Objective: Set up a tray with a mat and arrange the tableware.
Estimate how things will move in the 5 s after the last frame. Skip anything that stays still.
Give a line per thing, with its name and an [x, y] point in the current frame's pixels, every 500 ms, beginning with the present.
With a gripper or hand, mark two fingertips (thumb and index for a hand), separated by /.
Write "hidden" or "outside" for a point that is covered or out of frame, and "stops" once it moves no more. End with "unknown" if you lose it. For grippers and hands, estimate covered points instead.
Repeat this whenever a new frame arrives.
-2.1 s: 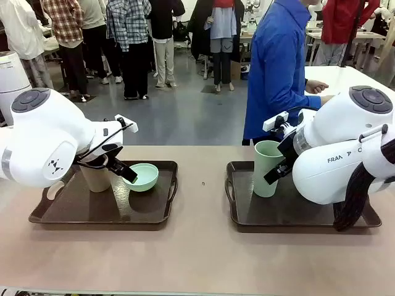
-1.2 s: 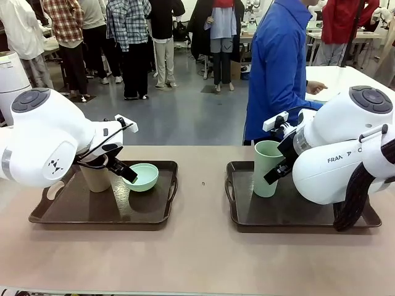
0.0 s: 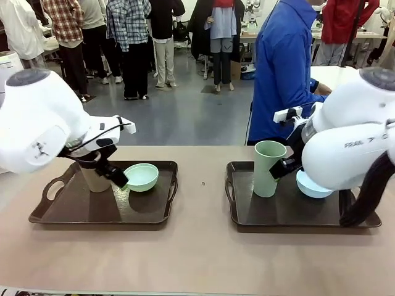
teal cloth mat: hidden hidden [346, 94] [328, 92] [315, 97] [287, 101] [246, 106] [205, 113] [177, 120] [154, 124] [137, 127]
hand on the left: outside outside [349, 93]/[351, 99] [330, 87]/[332, 97] [311, 89]/[310, 100] [281, 93]/[278, 102] [238, 97]/[233, 103] [197, 102]/[193, 104] [172, 108]/[168, 109] [144, 113]/[138, 114] [123, 115]/[116, 117]
hand on the right: [330, 92]/[334, 94] [337, 90]/[341, 93] [334, 81]/[339, 84] [324, 80]/[328, 81] [315, 86]/[319, 88] [289, 91]/[295, 93] [249, 96]/[257, 101] [213, 104]/[220, 113] [187, 112]/[193, 120] [162, 115]/[170, 122] [147, 117]/[155, 124]
robot's left gripper: [123, 188]/[103, 174] [89, 201]/[66, 183] [87, 198]/[64, 181] [87, 198]/[64, 183] [67, 154]/[57, 165] [12, 107]/[18, 134] outside outside stops
robot's right gripper: [301, 169]/[275, 178] [354, 188]/[318, 197] [368, 191]/[329, 200] [368, 190]/[331, 199] outside/[382, 170] outside outside outside stops

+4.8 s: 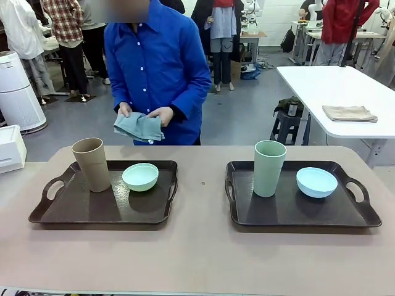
teal cloth mat: [139, 127] [133, 126] [126, 125] [120, 125] [123, 125] [133, 123] [133, 121] [132, 118] [135, 113] [139, 109] [142, 110]
hand on the left: [127, 116]/[120, 117] [117, 115]/[110, 117] [107, 113]/[100, 116] [101, 115]/[93, 117] [102, 117]/[94, 118] [112, 114]/[104, 117] [112, 110]/[105, 113] [112, 101]/[106, 106] [124, 93]/[118, 98] [135, 85]/[131, 91] [133, 89]/[129, 93]
hand on the right: [147, 117]/[156, 124] [145, 117]/[154, 124] [143, 117]/[152, 123] [137, 115]/[146, 123] [141, 115]/[149, 123] [149, 110]/[159, 119] [151, 111]/[160, 119] [148, 111]/[157, 119] [144, 103]/[150, 109] [139, 95]/[143, 100] [140, 93]/[142, 98]
robot's left gripper: outside outside outside outside outside outside outside outside [6, 135]/[1, 120] [4, 131]/outside [30, 138]/[31, 121]
robot's right gripper: outside outside outside outside outside outside outside [342, 113]/[316, 104] [248, 112]/[213, 116] [265, 111]/[232, 115] [230, 112]/[200, 113]

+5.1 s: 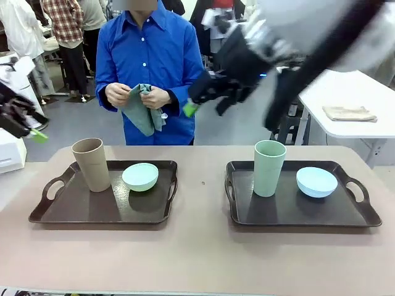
teal cloth mat: [143, 110] [144, 117] [146, 119] [144, 118] [142, 113] [140, 108] [137, 103] [130, 106] [131, 93] [140, 89] [138, 95]
hand on the left: [131, 90]/[128, 94] [141, 89]/[139, 97] [134, 88]/[133, 101] [125, 90]/[129, 100] [110, 85]/[115, 96] [94, 81]/[102, 93] [106, 62]/[105, 72] [125, 61]/[123, 69] [131, 69]/[131, 75] [131, 75]/[130, 81] [131, 68]/[129, 75]
hand on the right: [141, 93]/[142, 98] [146, 96]/[146, 101] [140, 88]/[137, 97] [148, 91]/[144, 97] [165, 92]/[163, 97] [182, 92]/[181, 97] [176, 112]/[178, 117] [160, 107]/[160, 113] [147, 77]/[145, 82] [145, 67]/[147, 72] [146, 73]/[148, 78]
robot's left gripper: [44, 141]/[48, 123] [42, 143]/[54, 122] [54, 151]/[68, 133] [58, 149]/[72, 133] [56, 145]/[68, 129] [55, 147]/[69, 131] [51, 154]/[66, 137] [45, 159]/[63, 144] [50, 167]/[68, 152] [72, 167]/[85, 151] [80, 170]/[92, 154]
robot's right gripper: [215, 113]/[186, 113] [190, 113]/[159, 112] [194, 128]/[163, 131] [175, 136]/[144, 139] [159, 133]/[128, 137] [169, 138]/[139, 141] [165, 148]/[137, 151] [165, 159]/[137, 161] [163, 173]/[136, 174] [162, 178]/[135, 180] [164, 177]/[137, 179]

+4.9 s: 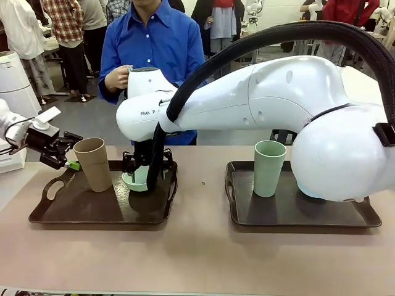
tall brown cup: [94, 165] [95, 165] [97, 166] [99, 166] [97, 166] [83, 147] [69, 128] [57, 115] stops
mint green bowl: [140, 177] [140, 177] [140, 177] [140, 177] [136, 176] [132, 163] [127, 150] [120, 139] stops
teal cloth mat: [139, 94] [133, 99] hidden hidden hidden hidden hidden [123, 126] [108, 165] [100, 200] [103, 205]
hand on the left: [131, 67]/[130, 74] [131, 71]/[126, 78] [132, 75]/[129, 81] [134, 78]/[132, 85] [136, 81]/[135, 88] [108, 78]/[109, 85] [81, 75]/[82, 82] [69, 112]/[65, 118] [31, 164]/[25, 169] [14, 204]/[2, 213] [59, 169]/[51, 179]
hand on the right: [146, 72]/[147, 77] [148, 76]/[150, 82] [153, 79]/[153, 85] [157, 81]/[157, 88] [164, 83]/[162, 89] [174, 86]/[173, 93] [183, 88]/[183, 96] [170, 113]/[170, 123] [164, 167]/[167, 173] [157, 198]/[167, 212] [175, 168]/[176, 179]
robot's left gripper: [79, 169]/[91, 152] [84, 173]/[96, 157] [92, 179]/[106, 163] [96, 179]/[109, 165] [98, 176]/[106, 167] [85, 170]/[98, 156] [67, 144]/[83, 127] [58, 132]/[74, 113] stops
robot's right gripper: [163, 177]/[136, 179] [168, 172]/[142, 175] [166, 173]/[145, 175] [160, 176]/[149, 176] [156, 175]/[154, 175] [155, 170]/[154, 171] [149, 149]/[148, 149] [146, 137]/[144, 137] stops

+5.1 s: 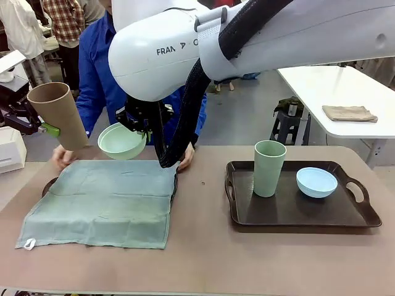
tall brown cup: [59, 117] [59, 117] [59, 117] [62, 124] [71, 140] [82, 150] [89, 157] [93, 160] stops
mint green bowl: [122, 141] [122, 141] [122, 141] [125, 146] [129, 160] [131, 172] [135, 175] [140, 177] [143, 179] stops
hand on the left: [69, 160]/[64, 168] [80, 152]/[72, 158] outside outside [135, 128]/[133, 136] [138, 133]/[135, 141] outside [143, 131]/[139, 141] [147, 128]/[144, 138] [176, 123]/[172, 131] [225, 118]/[219, 124]
hand on the right: [180, 160]/[178, 170] [183, 152]/[181, 159] [166, 129]/[165, 134] [168, 130]/[166, 137] [176, 133]/[174, 142] [184, 133]/[182, 142] [186, 133]/[183, 141] outside outside outside [240, 115]/[242, 120]
robot's left gripper: [59, 133]/[75, 115] [59, 133]/[75, 115] [59, 133]/[75, 115] [60, 136]/[76, 118] [70, 158]/[86, 142] [78, 161]/[93, 147] [90, 171]/[101, 157] [92, 174]/[103, 160] [91, 174]/[103, 159] [88, 177]/[101, 161] [73, 177]/[84, 162]
robot's right gripper: [147, 139]/[146, 139] [147, 139]/[146, 139] [147, 139]/[146, 139] [149, 141]/[147, 141] [151, 162]/[150, 162] [151, 172]/[150, 172] [155, 172]/[154, 172] [160, 175]/[158, 175] [167, 178]/[155, 178] [171, 179]/[156, 180] [184, 167]/[155, 169]

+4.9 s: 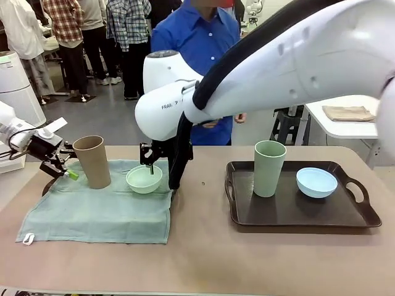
beige cloth mat: [349, 113] [349, 113] [349, 113] [349, 113] [350, 113] [350, 113] [351, 112] [340, 109] [317, 112] [292, 115] [266, 119]
hand on the left: [219, 120]/[213, 126] [246, 111]/[245, 116] [291, 118]/[293, 122] [323, 114]/[325, 118] [349, 111]/[350, 118] [355, 112]/[355, 119] [351, 108]/[351, 116] [332, 103]/[332, 111] [307, 102]/[304, 110] [281, 103]/[276, 111] [254, 103]/[248, 112]
hand on the right: [237, 117]/[238, 121] [251, 111]/[256, 115] [286, 109]/[291, 113] [309, 101]/[313, 103] [328, 97]/[333, 98] [337, 98]/[342, 101] [342, 99]/[347, 103] outside outside outside [279, 105]/[287, 112]
robot's left gripper: [77, 178]/[89, 163] [58, 164]/[64, 149] [42, 152]/[43, 136] [47, 136]/[42, 124] [51, 133]/[44, 123] [50, 133]/[43, 124] [51, 133]/[44, 123] [61, 147]/[42, 137] [57, 145]/[37, 139] stops
robot's right gripper: [181, 170]/[154, 172] [201, 166]/[169, 169] [223, 153]/[187, 157] [232, 147]/[193, 151] [231, 149]/[192, 152] [230, 148]/[192, 151] [230, 148]/[192, 151] [263, 156]/[225, 151] [328, 182]/[288, 167] [333, 179]/[292, 164] [335, 178]/[293, 163]

